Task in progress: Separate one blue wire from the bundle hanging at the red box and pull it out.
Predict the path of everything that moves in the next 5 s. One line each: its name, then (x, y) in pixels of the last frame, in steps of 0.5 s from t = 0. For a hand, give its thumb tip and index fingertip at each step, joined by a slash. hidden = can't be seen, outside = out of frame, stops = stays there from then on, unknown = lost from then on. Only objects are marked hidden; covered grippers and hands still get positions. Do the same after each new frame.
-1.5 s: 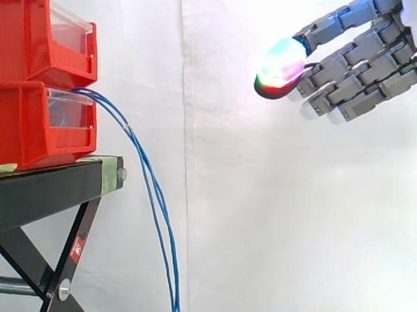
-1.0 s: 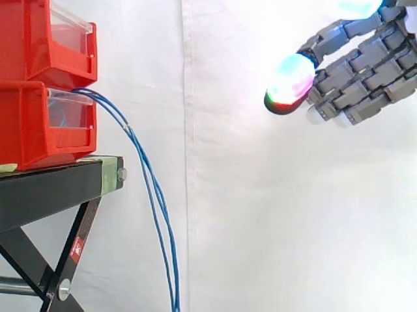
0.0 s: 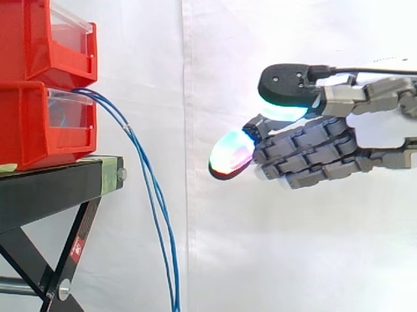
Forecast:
five-fingered robot hand: (261, 101)/(216, 169) (209, 109)/(177, 171) (156, 118)/(138, 173) (140, 128)/(127, 174) (127, 127)/(113, 172) (120, 124)/(108, 168) (116, 119)/(106, 164) (112, 118)/(103, 162) (109, 109)/(100, 154) (107, 110)/(99, 154) (105, 111)/(97, 155)

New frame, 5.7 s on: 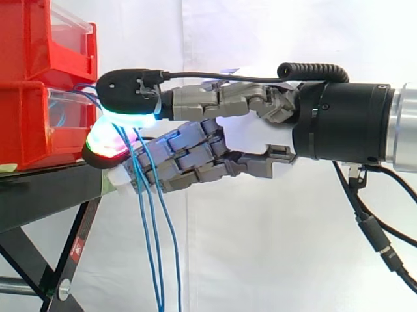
blue wire: (157, 180) (163, 180) (164, 178) (179, 175) (186, 176) (194, 177) (199, 178) (231, 156) (260, 137) (266, 135) (268, 135)
blue wire: (147, 186) (152, 186) (156, 186) (169, 183) (180, 181) (192, 180) (205, 179) (241, 153) (268, 135) (277, 136) (284, 138)
blue wire: (140, 188) (146, 188) (148, 188) (162, 185) (175, 183) (188, 181) (202, 180) (240, 155) (266, 136) (275, 136) (284, 137)
five-fingered robot hand: (102, 109)/(91, 153) (109, 114)/(98, 159) (110, 101)/(91, 151) (120, 97)/(95, 146) (121, 103)/(101, 153) (122, 109)/(107, 160) (123, 114)/(112, 166) (137, 76)/(128, 127) (155, 53)/(152, 105) (162, 60)/(161, 108) (163, 69)/(161, 108)

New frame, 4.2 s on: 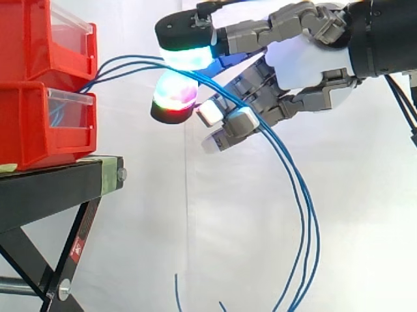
blue wire: (272, 135) (280, 137) (287, 139) (290, 141) (281, 145) (277, 148) (280, 144) (280, 142) (276, 142) stops
blue wire: (270, 135) (279, 136) (288, 138) (292, 140) (283, 145) (279, 148) (282, 145) (283, 144) (279, 144) stops
five-fingered robot hand: (161, 55)/(161, 107) (162, 64)/(161, 108) (164, 73)/(161, 109) (165, 81)/(160, 108) (166, 84)/(158, 106) (162, 63)/(157, 106) (161, 47)/(160, 109) (162, 42)/(163, 112) (163, 52)/(167, 114) (166, 57)/(171, 115) (170, 61)/(174, 114)

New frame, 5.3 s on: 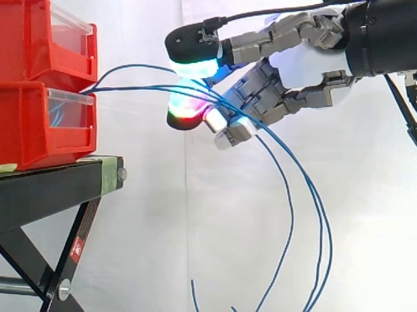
blue wire: (259, 138) (263, 133) (267, 127) (275, 112) (280, 102) (270, 113) (271, 121) stops
blue wire: (277, 141) (278, 138) (279, 135) (210, 164) (153, 188) (143, 190) (138, 192) stops
blue wire: (280, 141) (281, 137) (283, 133) (248, 148) (202, 166) (131, 193) (128, 194) stops
five-fingered robot hand: (171, 64)/(174, 113) (173, 60)/(175, 105) (176, 57)/(175, 96) (180, 43)/(179, 84) (183, 35)/(182, 78) (184, 48)/(181, 93) (186, 57)/(184, 106) stops

